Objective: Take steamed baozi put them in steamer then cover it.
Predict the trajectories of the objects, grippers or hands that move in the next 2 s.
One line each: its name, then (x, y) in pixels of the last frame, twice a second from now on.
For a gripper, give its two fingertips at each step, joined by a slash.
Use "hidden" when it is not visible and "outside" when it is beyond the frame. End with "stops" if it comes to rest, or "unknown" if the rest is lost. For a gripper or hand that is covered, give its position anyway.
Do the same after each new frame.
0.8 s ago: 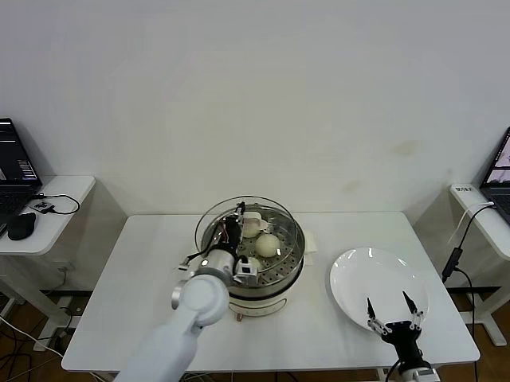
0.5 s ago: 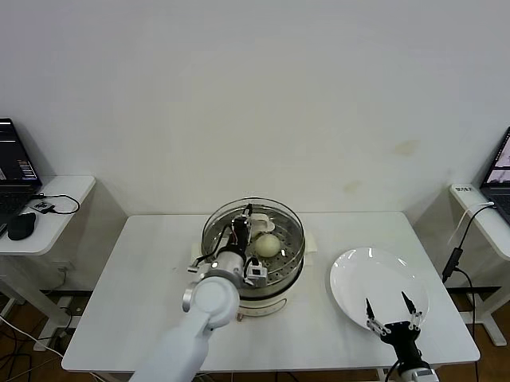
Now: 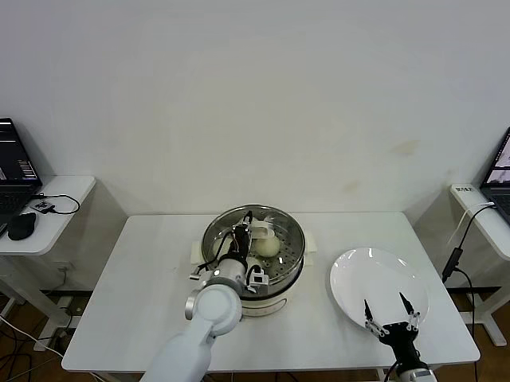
robot's left gripper: (250, 211)/(251, 213) (250, 214)/(250, 217) (247, 211)/(250, 227) (234, 218)/(245, 244) (172, 257)/(206, 273)
robot's right gripper: (399, 294)/(366, 300) (398, 295)/(365, 301) (396, 295)/(363, 302) (397, 297)/(363, 303) (387, 299)/(354, 307)

